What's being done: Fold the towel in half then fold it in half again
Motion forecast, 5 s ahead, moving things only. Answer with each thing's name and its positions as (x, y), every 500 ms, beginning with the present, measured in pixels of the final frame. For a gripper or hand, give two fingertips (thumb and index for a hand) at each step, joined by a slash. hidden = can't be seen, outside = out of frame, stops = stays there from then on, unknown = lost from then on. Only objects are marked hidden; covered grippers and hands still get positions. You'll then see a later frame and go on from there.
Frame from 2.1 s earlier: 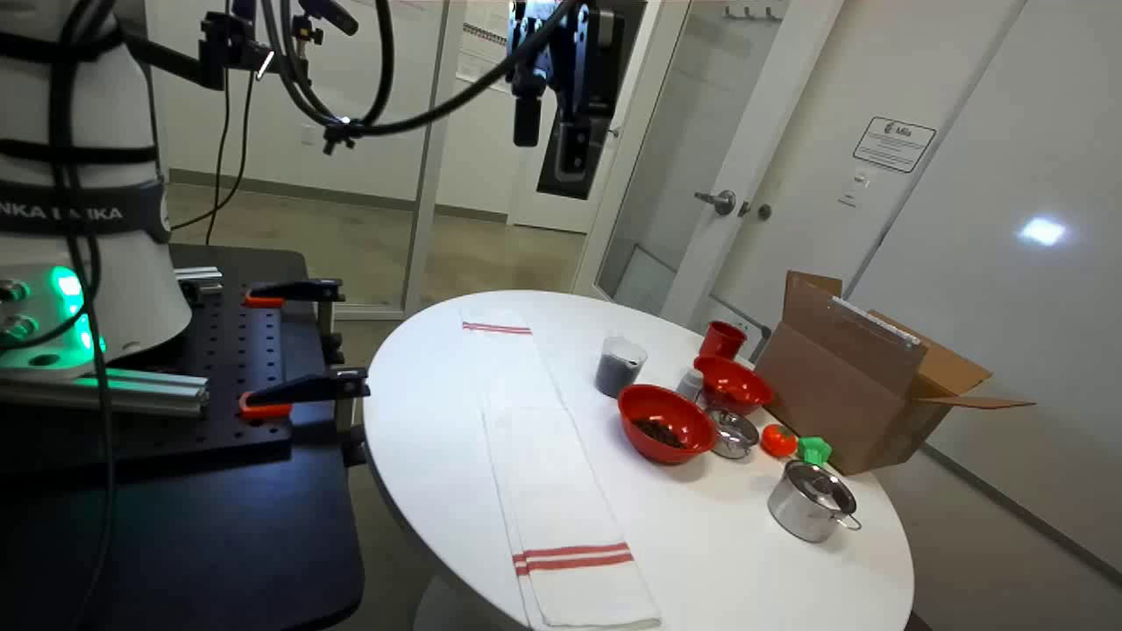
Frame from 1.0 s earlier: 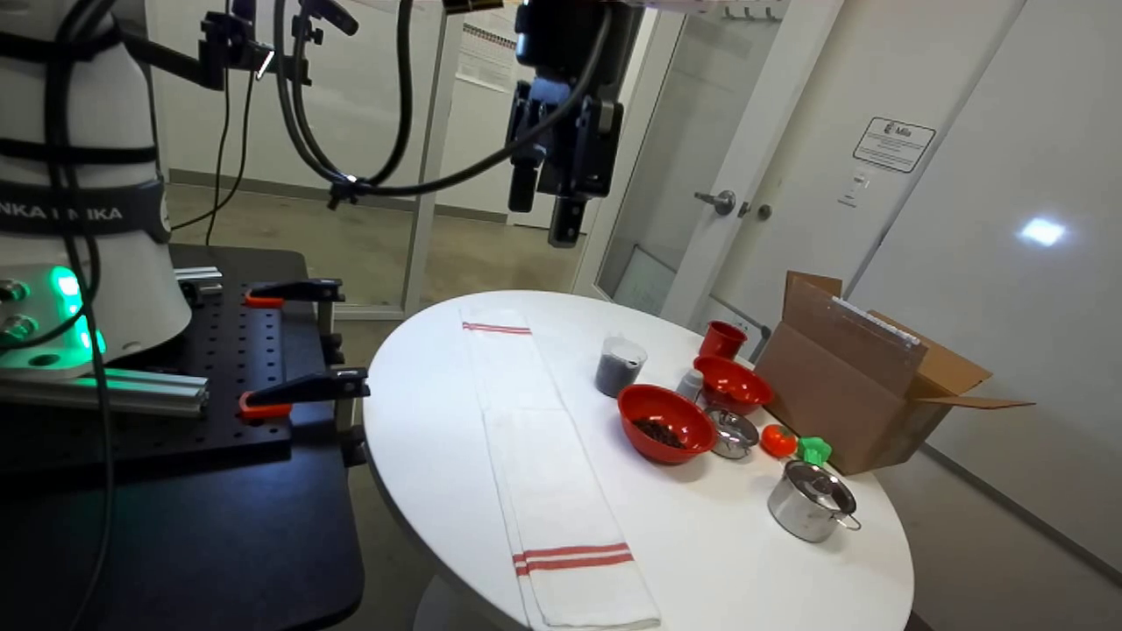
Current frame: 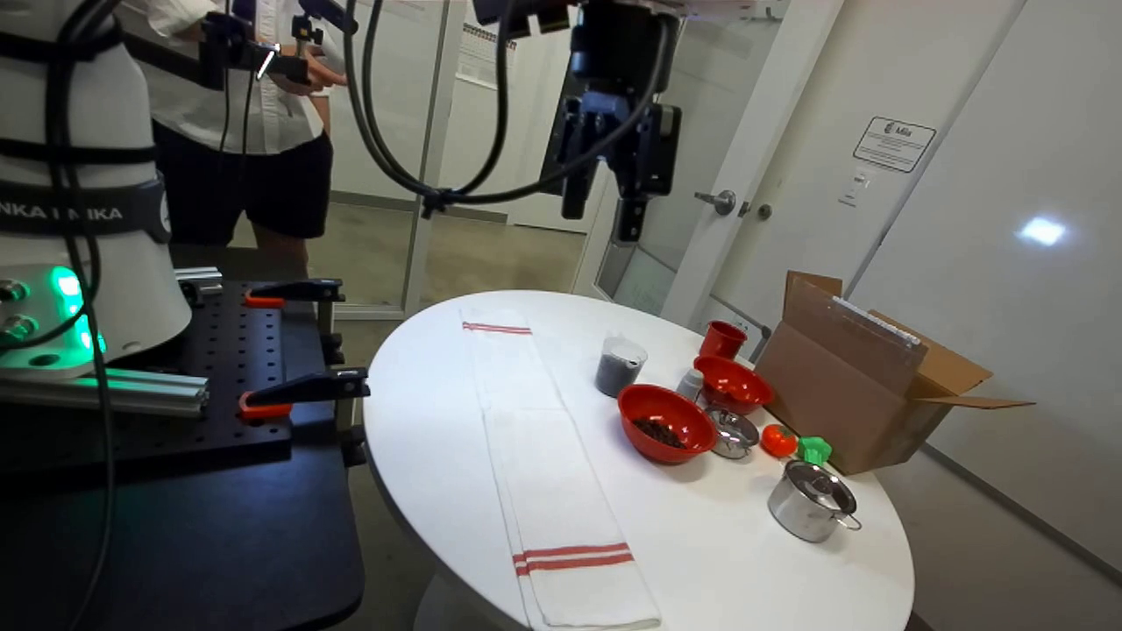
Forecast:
human hand: (321, 54)/(345, 81) (288, 101)/(316, 132) (261, 83)/(286, 106) (255, 69)/(278, 83) (254, 72)/(274, 83) (250, 87)/(269, 102) (247, 89)/(263, 109) (247, 88)/(262, 105) (244, 72)/(259, 86) (241, 56)/(257, 68) (242, 53)/(259, 65)
gripper: (626, 249)/(577, 223) (686, 344)/(645, 313) (620, 489)/(600, 435) (600, 509)/(589, 450) (592, 543)/(581, 478) (570, 629)/(563, 545) outside/(572, 573) outside/(569, 599) outside/(578, 623) (603, 624)/(603, 619) (675, 578)/(673, 574)

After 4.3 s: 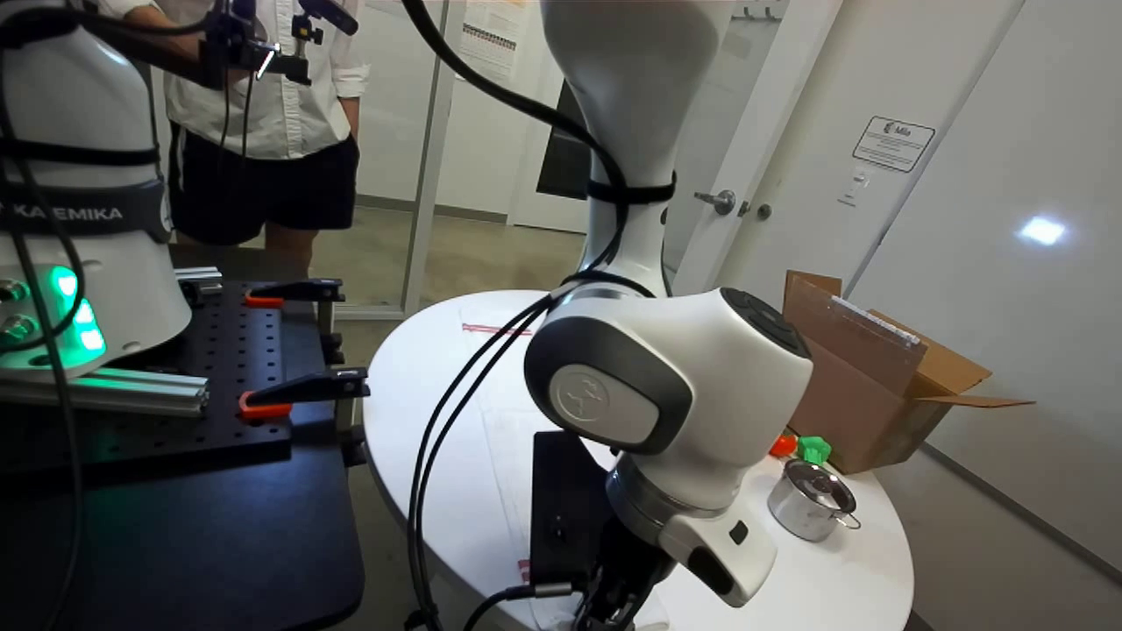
white towel with red stripes: (552, 480) (558, 467) (564, 454) (576, 445) (621, 474) (631, 477) (624, 467) (607, 452) (599, 447) (588, 440) (575, 430)
human hand: (240, 58)/(256, 70) (241, 54)/(258, 67) (243, 51)/(260, 63) (244, 46)/(261, 58) (244, 35)/(261, 49) (245, 32)/(262, 45) (245, 30)/(263, 43) outside outside outside outside
gripper: (583, 629)/(583, 626) (645, 602)/(644, 597) (701, 548)/(699, 544) (755, 484)/(752, 481) (836, 462)/(831, 459) (783, 395)/(779, 393) (722, 350)/(719, 348) (670, 328)/(668, 326) (660, 324)/(657, 322) (604, 313)/(602, 311) (577, 309)/(575, 308)

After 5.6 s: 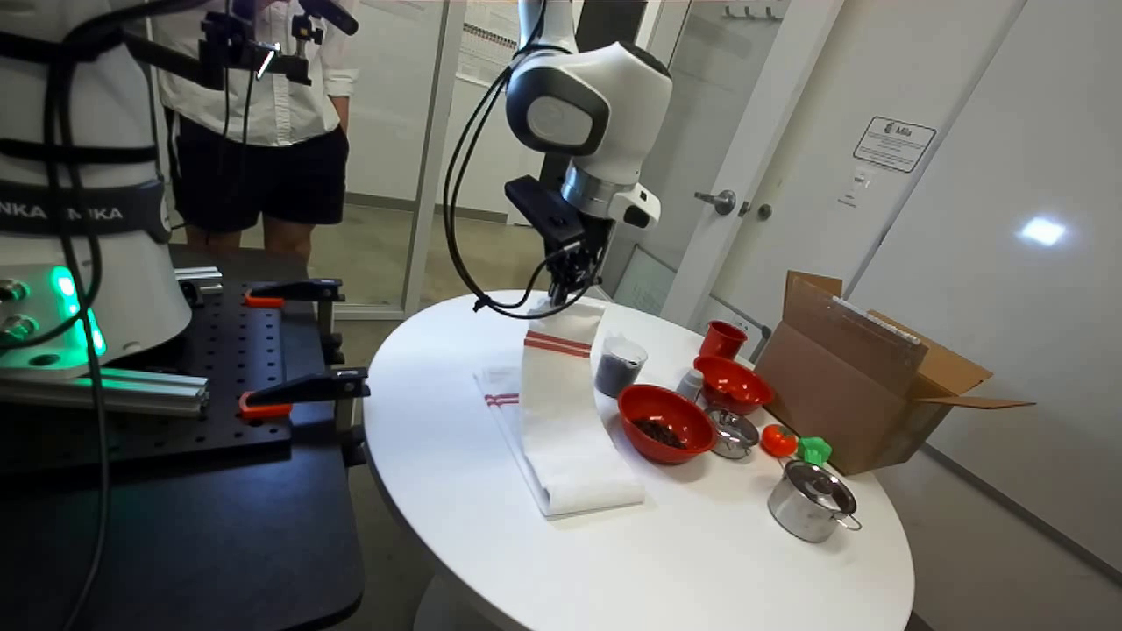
white towel with red stripes: (559, 419) (558, 425) (556, 432) (556, 435) (556, 435) (556, 435) (555, 435) (555, 435) (554, 435) (553, 442) (556, 453)
human hand: (263, 4)/(282, 11) (262, 5)/(280, 16) (260, 6)/(278, 22) (260, 9)/(277, 25) (265, 26)/(286, 47) (271, 59)/(289, 79) (269, 62)/(288, 80) (267, 63)/(287, 79) (264, 58)/(285, 74) (260, 26)/(280, 41) (262, 7)/(285, 19)
gripper: (557, 305)/(555, 303) (536, 325)/(528, 314) (540, 339)/(515, 307) (554, 369)/(522, 331) (551, 436)/(524, 390) (576, 455)/(548, 408) (585, 486)/(558, 437) (569, 498)/(556, 471) (563, 487)/(562, 485) (563, 495)/(562, 493) (570, 518)/(568, 516)

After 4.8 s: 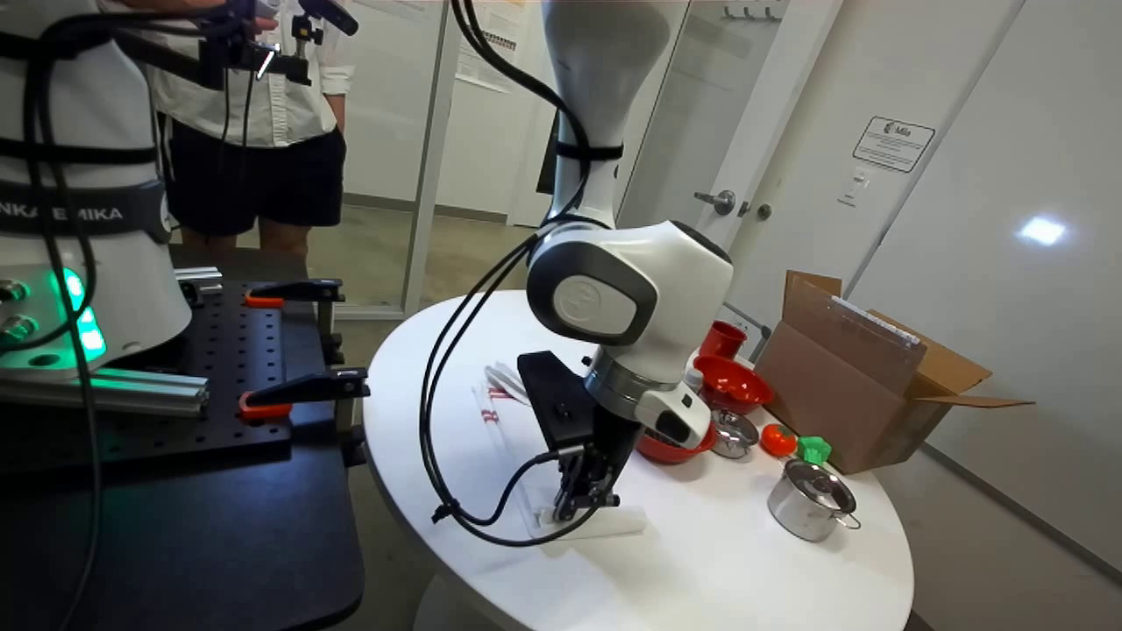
white towel with red stripes: (554, 456) (559, 449) (565, 441) (563, 449) (575, 491) (577, 501) stops
human hand: (258, 11)/(279, 25) (268, 1)/(294, 11) (263, 0)/(286, 7) (270, 0)/(298, 10) (263, 0)/(285, 6) (271, 0)/(299, 11) (270, 8)/(296, 24) (264, 19)/(286, 38) (256, 27)/(278, 44) stops
gripper: (562, 516)/(561, 514) (587, 475)/(586, 473) (605, 441)/(604, 439) (620, 434)/(617, 431) (627, 441)/(595, 417) (621, 406)/(574, 374) (585, 392)/(548, 358) (556, 393)/(536, 355) (529, 400)/(528, 362) (532, 404)/(534, 365) (518, 414)/(521, 382)

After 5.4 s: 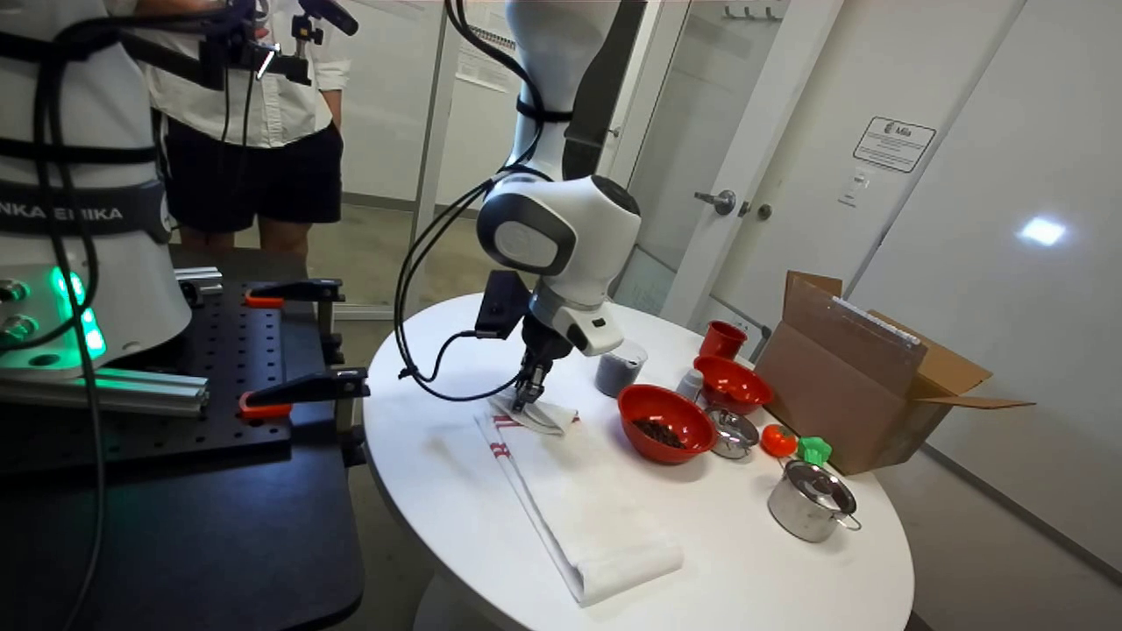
white towel with red stripes: (577, 501) (577, 501) (579, 498) (583, 491) (585, 478) (580, 471) (572, 474) stops
human hand: (252, 16)/(270, 32) (251, 0)/(272, 7) outside outside outside (273, 1)/(299, 15) (270, 4)/(293, 21) (264, 5)/(286, 20) (260, 0)/(282, 5) outside outside
gripper: (517, 409)/(519, 395) (529, 403)/(529, 401) (543, 408)/(542, 407) (577, 412)/(575, 411) (611, 383)/(610, 382) (584, 349)/(582, 348) (550, 353)/(548, 352) (525, 362)/(524, 361) (520, 371)/(518, 370) (526, 364)/(524, 363) (524, 354)/(522, 353)

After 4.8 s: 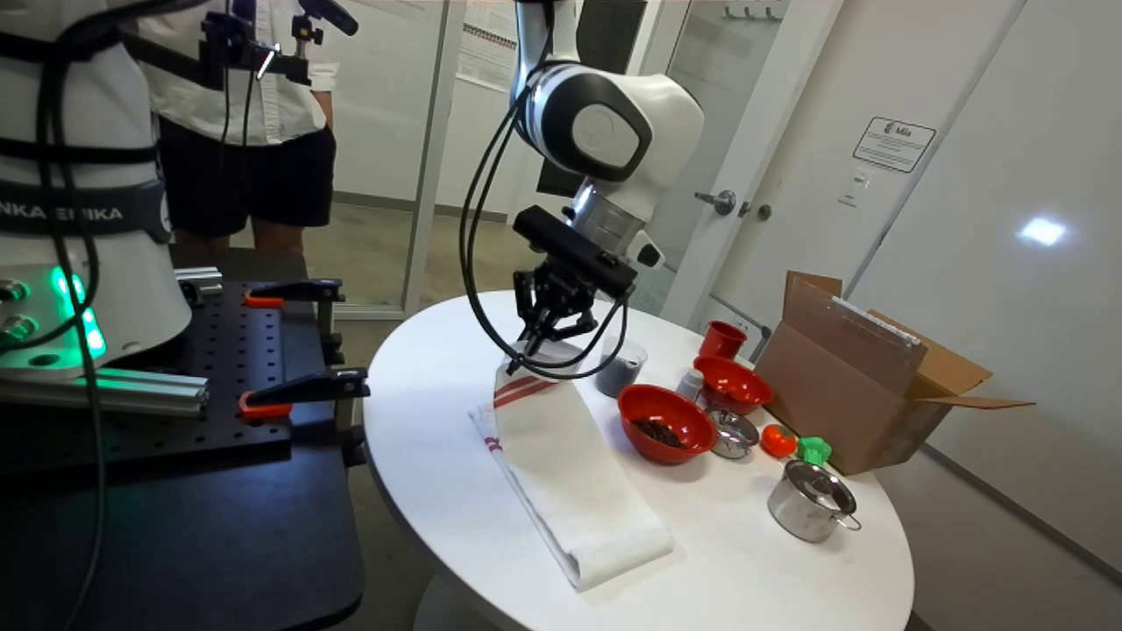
white towel with red stripes: (568, 475) (565, 470) (553, 457) (548, 462) (547, 470) (547, 470) (547, 470) (547, 470) (548, 474) (550, 483) (552, 491)
human hand: outside (268, 0)/(295, 5) (272, 0)/(299, 10) (272, 0)/(300, 9) (271, 1)/(296, 11) (269, 4)/(294, 19) (269, 35)/(294, 53) (268, 71)/(293, 90) (262, 82)/(286, 99) (256, 81)/(279, 98) (261, 61)/(286, 77)
gripper: (526, 356)/(524, 355) (517, 348)/(515, 347) (513, 333)/(512, 332) (526, 336)/(513, 325) (545, 341)/(508, 310) (569, 353)/(527, 315) (574, 407)/(535, 364) (577, 496)/(540, 445) (574, 538)/(542, 482) (565, 587)/(538, 520) (586, 592)/(556, 524)

